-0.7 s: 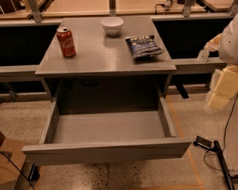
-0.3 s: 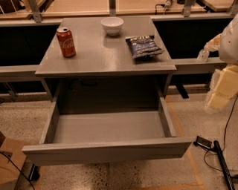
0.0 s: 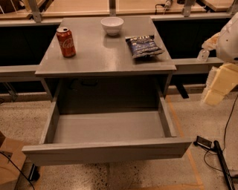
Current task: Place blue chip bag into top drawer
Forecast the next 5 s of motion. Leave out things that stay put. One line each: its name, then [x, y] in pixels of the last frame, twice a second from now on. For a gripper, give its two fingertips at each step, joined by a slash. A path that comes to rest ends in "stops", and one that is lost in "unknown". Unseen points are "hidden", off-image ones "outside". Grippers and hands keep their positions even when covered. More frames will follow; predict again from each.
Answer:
blue chip bag: [144, 47] [144, 47] [144, 47] [144, 47] [144, 47] [144, 47] [144, 47] [144, 47] [144, 47] [140, 43] [139, 41]
robot gripper: [205, 105]/[203, 46] [197, 101]/[197, 46] [183, 93]/[188, 44] [168, 83]/[180, 40] [160, 70]/[175, 33] [155, 68]/[172, 33] [149, 64]/[168, 33] [144, 62]/[164, 34] [141, 60]/[158, 40] [142, 53]/[150, 41] [143, 46]/[146, 40]

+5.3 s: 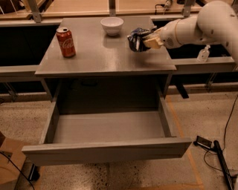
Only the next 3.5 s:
blue chip bag: [141, 39] [140, 39] [139, 44] [138, 51] [138, 59] [130, 88] [125, 106] [134, 123]
robot gripper: [144, 42]/[145, 37] [146, 41]/[146, 36] [146, 46]/[146, 41] [147, 54]/[146, 49] [147, 62]/[147, 56] [139, 92]/[138, 87] [134, 111]/[133, 107] [130, 119]/[132, 107]

